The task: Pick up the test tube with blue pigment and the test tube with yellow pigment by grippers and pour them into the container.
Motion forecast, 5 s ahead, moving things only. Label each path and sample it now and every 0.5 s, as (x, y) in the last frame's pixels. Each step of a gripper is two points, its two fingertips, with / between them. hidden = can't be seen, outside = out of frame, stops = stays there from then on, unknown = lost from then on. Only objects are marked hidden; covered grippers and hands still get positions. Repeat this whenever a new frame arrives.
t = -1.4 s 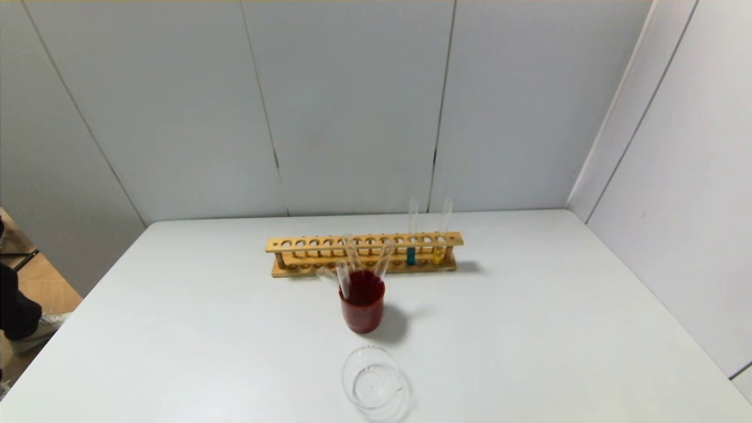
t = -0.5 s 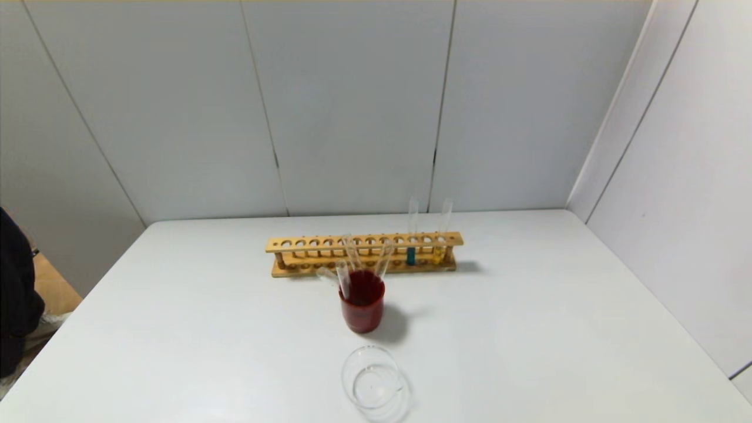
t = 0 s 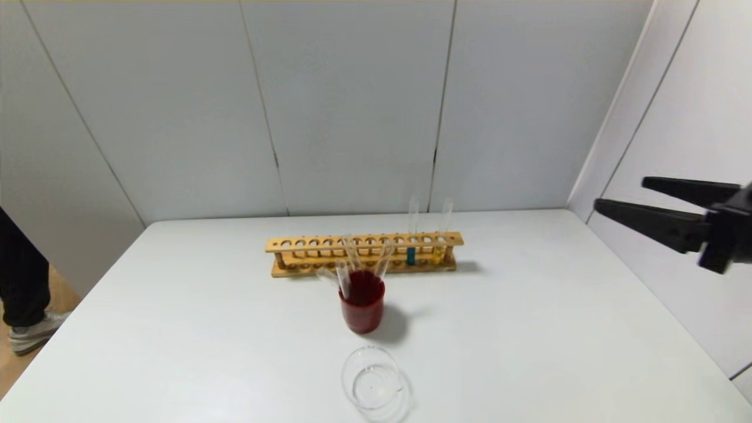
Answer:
test tube with yellow pigment: (442, 233) (442, 233) (442, 233) (442, 233) (442, 233) (442, 233) (443, 233) (446, 222) (457, 165) (494, 156) (482, 220)
robot's right gripper: (596, 194)/(643, 178) (481, 198)/(521, 182) (453, 226)/(488, 212) (439, 228)/(473, 216) (425, 224)/(457, 213) (422, 223)/(453, 212) (426, 221)/(445, 214) (435, 213)/(441, 211) (445, 146)/(452, 144) (480, 118)/(488, 116) (466, 273)/(471, 262)

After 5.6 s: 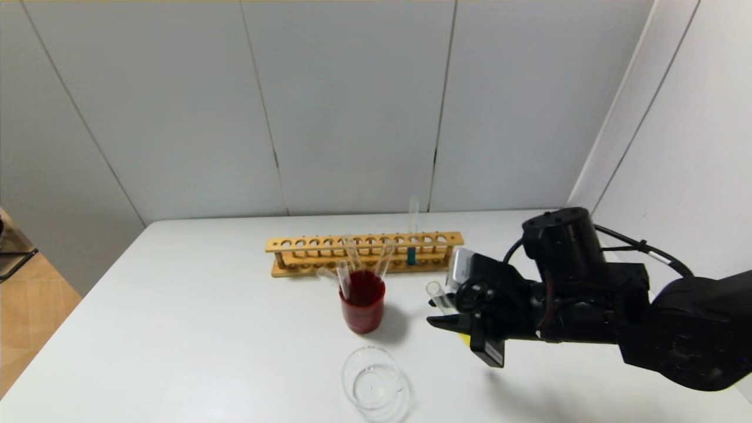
robot's right gripper: (430, 312)/(433, 300) (430, 313)/(430, 302) (408, 319)/(408, 308) (411, 329)/(410, 318) (412, 329)/(409, 318) (411, 330)/(408, 319) (417, 329)/(413, 319) (411, 331)/(407, 320) (413, 327)/(408, 316) stops

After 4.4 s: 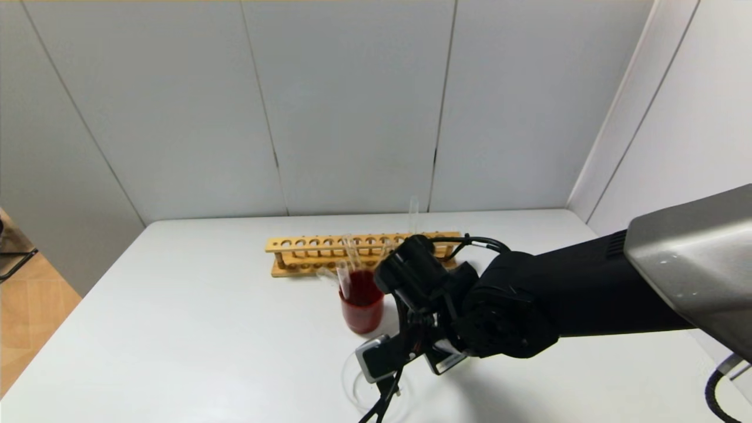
robot's right gripper: (414, 325)/(409, 314) (415, 324)/(409, 314) (409, 324)/(403, 314) (412, 330)/(406, 321) (408, 331)/(402, 321) (404, 333)/(398, 323) (398, 334)/(391, 324) (399, 336)/(392, 327) (401, 331)/(394, 322) (399, 324)/(392, 315) (398, 319)/(391, 311)

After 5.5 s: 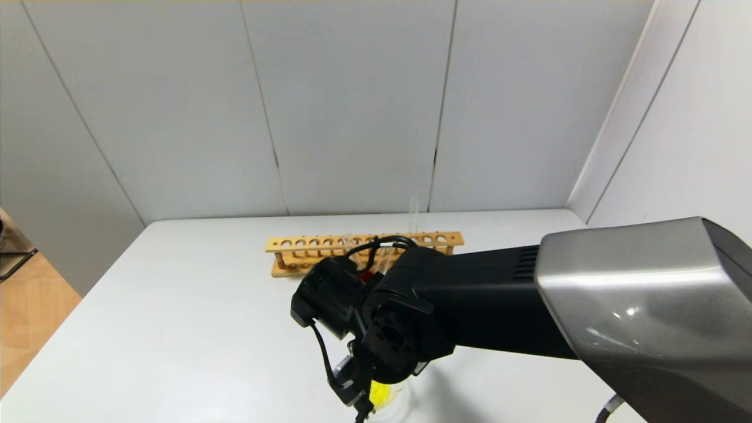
robot's right gripper: (399, 318)/(391, 309) (396, 316)/(388, 308) (394, 313)/(385, 305) (393, 312)/(384, 304) (393, 311)/(384, 303) (392, 311)/(383, 303) (391, 306)/(382, 299) (386, 298)/(377, 289) (382, 289)/(378, 278) (312, 260)/(319, 250) (335, 226)/(345, 219)

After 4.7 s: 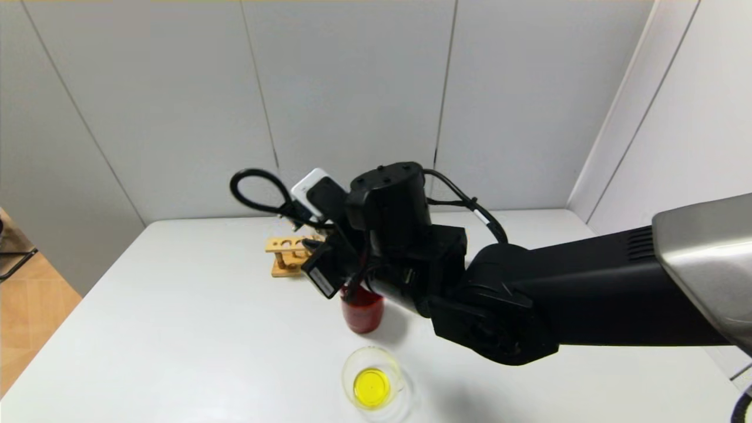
test tube with yellow pigment: hidden hidden (360, 239) (358, 260) (359, 266) (361, 268) (361, 275) hidden hidden hidden (372, 297)
robot's right gripper: (306, 236)/(315, 228) (341, 218)/(351, 212) (344, 219)/(354, 214) (344, 234)/(354, 230) (345, 245)/(355, 240) (346, 241)/(355, 236) (342, 246)/(352, 240) (331, 255)/(365, 234) (324, 226)/(374, 201) (356, 192)/(407, 173) (416, 212)/(468, 205)

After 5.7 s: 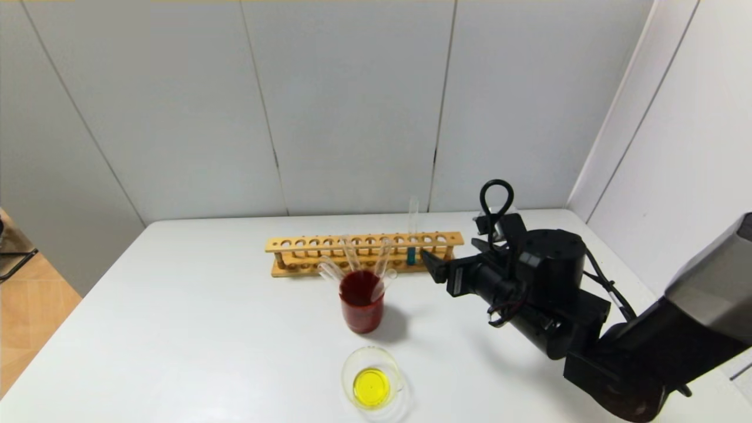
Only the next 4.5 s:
test tube with blue pigment: (412, 231) (412, 231) (412, 231) (412, 231) (413, 231) (414, 230) (415, 212) (418, 190) (439, 148) (478, 230)
robot's right gripper: (428, 248)/(478, 240) (403, 229)/(448, 222) (403, 230)/(446, 223) (396, 227)/(437, 218) (397, 224)/(435, 214) (409, 220)/(422, 216) (412, 217)/(418, 215) (414, 179)/(421, 177) (435, 135)/(443, 133) (470, 215)/(479, 209)

